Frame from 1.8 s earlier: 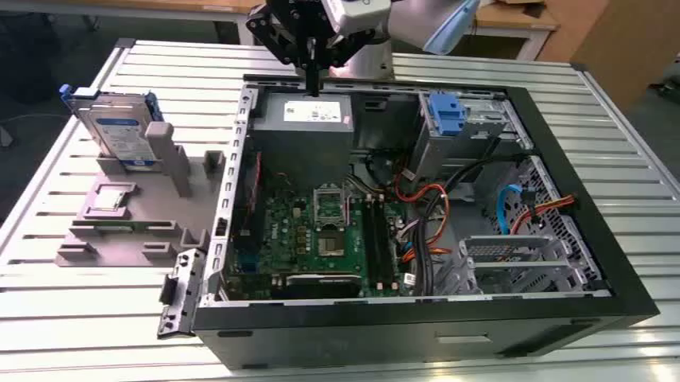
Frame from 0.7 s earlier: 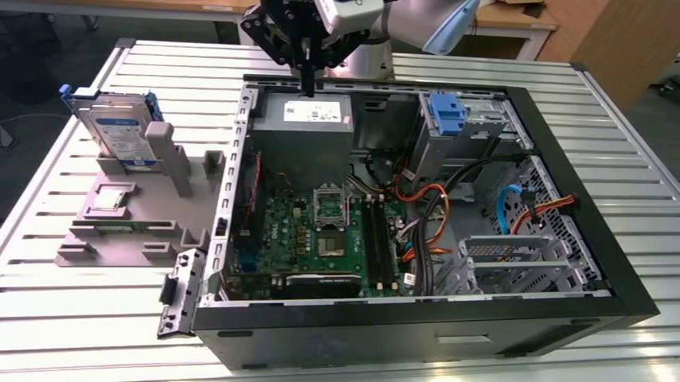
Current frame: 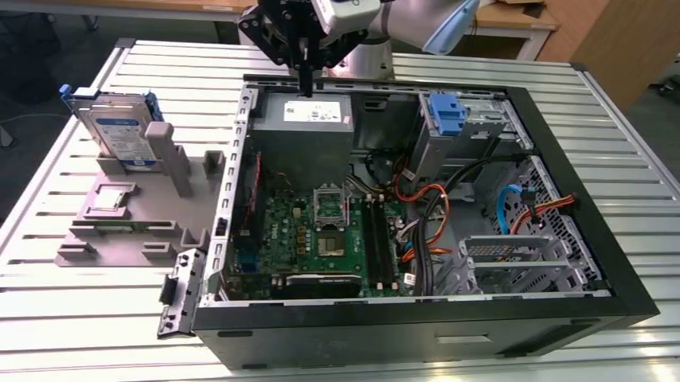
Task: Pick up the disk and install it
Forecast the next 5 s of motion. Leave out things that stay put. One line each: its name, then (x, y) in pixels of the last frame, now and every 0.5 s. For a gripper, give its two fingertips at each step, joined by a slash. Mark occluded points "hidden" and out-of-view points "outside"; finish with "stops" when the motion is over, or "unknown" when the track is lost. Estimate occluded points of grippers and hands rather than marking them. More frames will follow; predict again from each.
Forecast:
gripper: (310, 93)/(309, 93) (304, 93)/(304, 93) (302, 93)/(302, 93) (301, 93)/(301, 93) (300, 93)/(300, 93) (299, 93)/(299, 93) (295, 93)/(295, 92) (293, 93)/(293, 92) (290, 92)/(289, 92) (285, 92)/(285, 92) (282, 92)/(282, 92)

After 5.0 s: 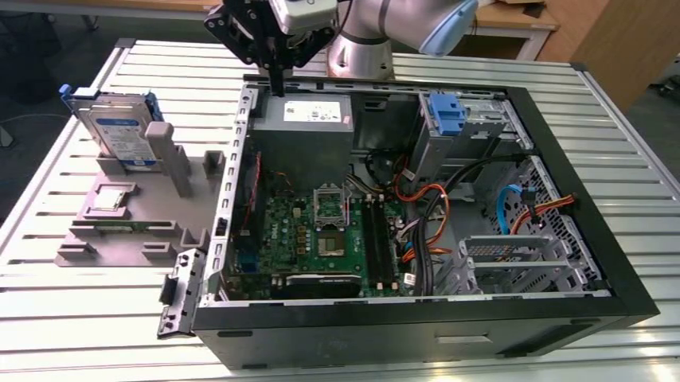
gripper: (282, 92)/(282, 92) (280, 92)/(280, 92) (280, 92)/(279, 92) (278, 92)/(278, 92) (276, 92)/(276, 92) (274, 92)/(274, 92) (272, 92)/(272, 92) (270, 92)/(270, 92) (268, 92)/(267, 92) (265, 92)/(265, 92) (262, 92)/(262, 92)

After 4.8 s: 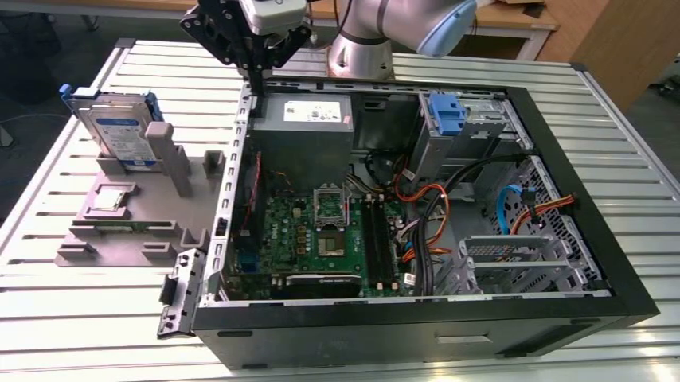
gripper: (263, 92)/(263, 92) (260, 93)/(260, 92) (258, 93)/(258, 93) (255, 93)/(255, 93) (252, 93)/(252, 93) (249, 93)/(248, 93) (247, 93)/(247, 93) (245, 92)/(245, 92) (242, 92)/(242, 92) (240, 91)/(240, 91) (236, 91)/(236, 91)

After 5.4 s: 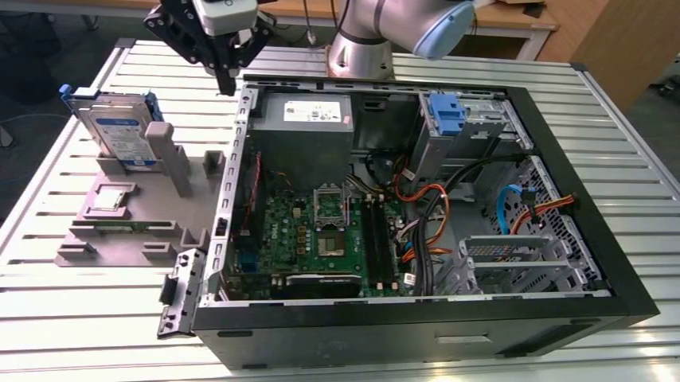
gripper: (233, 91)/(233, 91) (228, 90)/(228, 90) (222, 89)/(222, 89) (215, 89)/(215, 89) (215, 89)/(215, 89) (211, 88)/(211, 88) (205, 86)/(205, 86) (198, 84)/(198, 84) (196, 84)/(196, 84) (193, 84)/(193, 84) (190, 84)/(190, 84)

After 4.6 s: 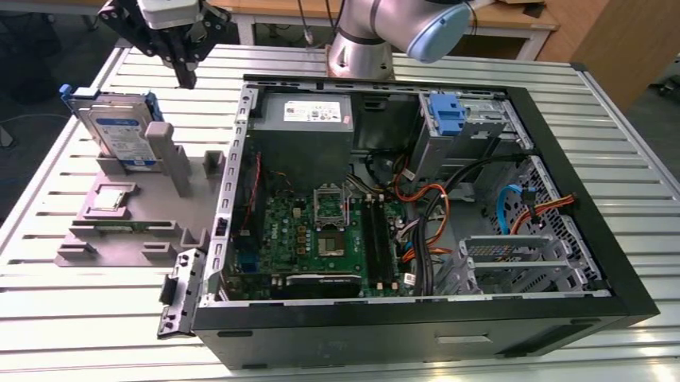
gripper: (193, 84)/(193, 84) (189, 84)/(189, 84) (184, 84)/(184, 84) (176, 84)/(176, 84) (167, 84)/(167, 84) (153, 83)/(152, 83) (139, 83)/(139, 83) (129, 83)/(129, 83) (119, 83)/(119, 83) (109, 83)/(109, 83) (107, 83)/(106, 83)

